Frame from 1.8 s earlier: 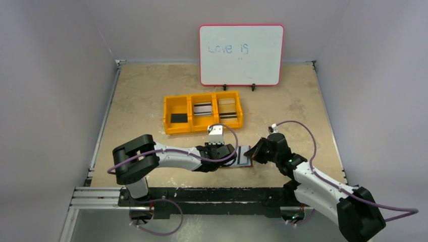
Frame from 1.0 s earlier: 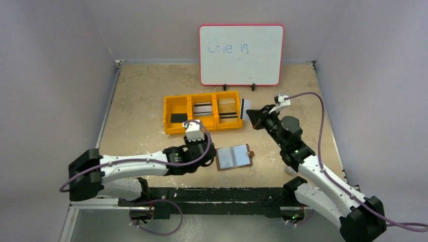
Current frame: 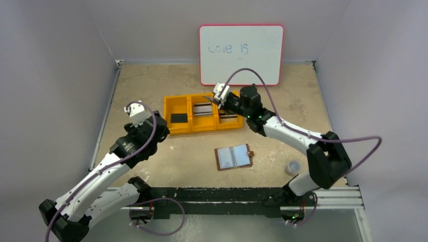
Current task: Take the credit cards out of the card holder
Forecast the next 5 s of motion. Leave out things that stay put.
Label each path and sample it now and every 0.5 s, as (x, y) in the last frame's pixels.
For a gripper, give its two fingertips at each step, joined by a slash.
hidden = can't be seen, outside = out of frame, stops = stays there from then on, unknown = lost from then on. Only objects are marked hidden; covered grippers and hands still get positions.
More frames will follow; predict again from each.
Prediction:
silver card with black stripe: (210, 100) (206, 105) (202, 109) stops
robot's left gripper: (144, 132)/(162, 125) (136, 134)/(155, 125) (133, 133)/(152, 124) (130, 134)/(149, 123) (131, 134)/(150, 123) (133, 134)/(153, 124) (135, 134)/(155, 125) (135, 134)/(155, 125) (135, 134)/(155, 125) (146, 131)/(165, 123) (180, 129)/(197, 125)
robot's right gripper: (214, 100)/(214, 100) (202, 107)/(202, 107) (202, 103)/(202, 103) (200, 102)/(200, 100) (200, 99)/(201, 96) (216, 115)/(227, 111) (218, 157)/(229, 154) (221, 163)/(231, 160) (226, 161)/(227, 161) (234, 163)/(235, 163) (242, 165)/(247, 168)

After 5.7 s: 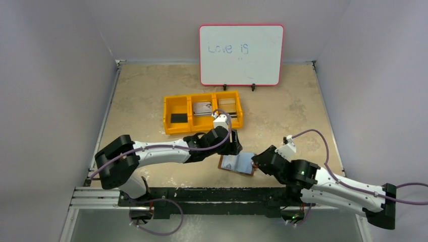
robot's left gripper: (229, 147)/(241, 148) (207, 141)/(223, 140) (200, 148)/(218, 147) (205, 151)/(222, 150) (213, 153)/(225, 153) (220, 154)/(222, 154) (222, 155)/(223, 155) (221, 155)/(222, 155) (215, 154)/(215, 154) stops
robot's right gripper: (253, 158)/(255, 159) (237, 154)/(239, 154) (233, 156)/(236, 157) (235, 158)/(237, 159) (233, 156)/(234, 156) (232, 155)/(234, 156) (234, 156)/(235, 156) (235, 155)/(235, 155) (237, 158)/(237, 158) (229, 152)/(231, 152) (225, 157)/(227, 158)

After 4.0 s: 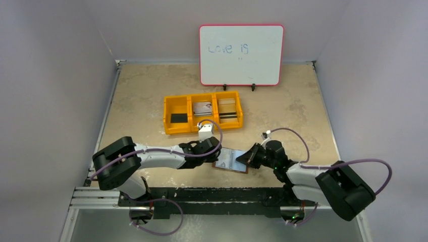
robot's right gripper: (236, 159)/(236, 159) (228, 152)/(231, 153) (225, 157)/(227, 158) (225, 157)/(225, 158) (225, 157)/(225, 157) (227, 158)/(227, 158) (225, 157)/(226, 158) (223, 156)/(225, 156) (225, 157)/(226, 158) stops

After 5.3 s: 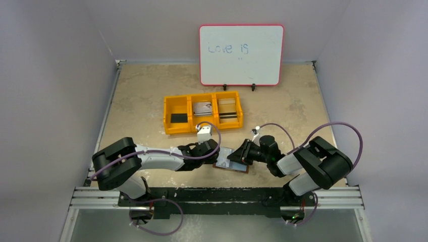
pale printed credit card: (225, 158) (225, 157) (225, 157) (225, 158) (226, 157) (226, 157) hidden (232, 157) stops
robot's left gripper: (214, 156)/(215, 156) (214, 155)/(215, 155) (214, 155)/(215, 155) (213, 156)/(218, 156) (212, 156)/(222, 157) (215, 155)/(224, 156) (218, 154)/(223, 155) (218, 154)/(221, 154) (214, 155)/(220, 155) (211, 160)/(220, 162) (214, 159)/(225, 162)
robot's right gripper: (227, 157)/(229, 158) (229, 156)/(229, 156) (231, 156)/(231, 156) (230, 157)/(230, 157) (229, 157)/(229, 157) (231, 157)/(231, 157) (234, 156)/(234, 156) (237, 156)/(237, 156) stops

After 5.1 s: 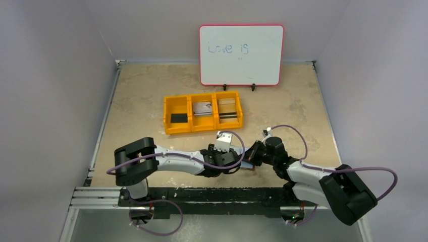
robot's left gripper: (214, 160)/(225, 162) (218, 160)/(224, 161) (218, 159)/(224, 160) (218, 159)/(224, 160) (218, 153)/(228, 155) (218, 150)/(229, 153) (223, 152)/(225, 152) stops

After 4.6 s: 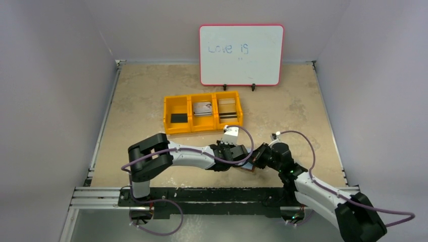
pale printed credit card: hidden hidden (244, 152) (244, 149) (247, 148) (251, 144) (247, 130) (234, 123) (221, 116) hidden hidden
robot's left gripper: (225, 153)/(225, 153) (225, 153)/(226, 153) (226, 153)/(226, 153) (226, 153)/(226, 153) (226, 152)/(226, 153) (223, 152)/(225, 153) (211, 143)/(219, 143) (170, 134)/(187, 130) (134, 125)/(153, 117) (133, 129)/(151, 121) (127, 130)/(145, 120)
robot's right gripper: (243, 156)/(243, 156) (244, 157)/(245, 157) (241, 154)/(242, 155) (240, 151)/(241, 152) (242, 148)/(242, 148) (252, 145)/(252, 145) (253, 130)/(253, 130) (242, 126)/(242, 126) (217, 118)/(217, 118) (211, 104)/(211, 104) (201, 105)/(201, 105)

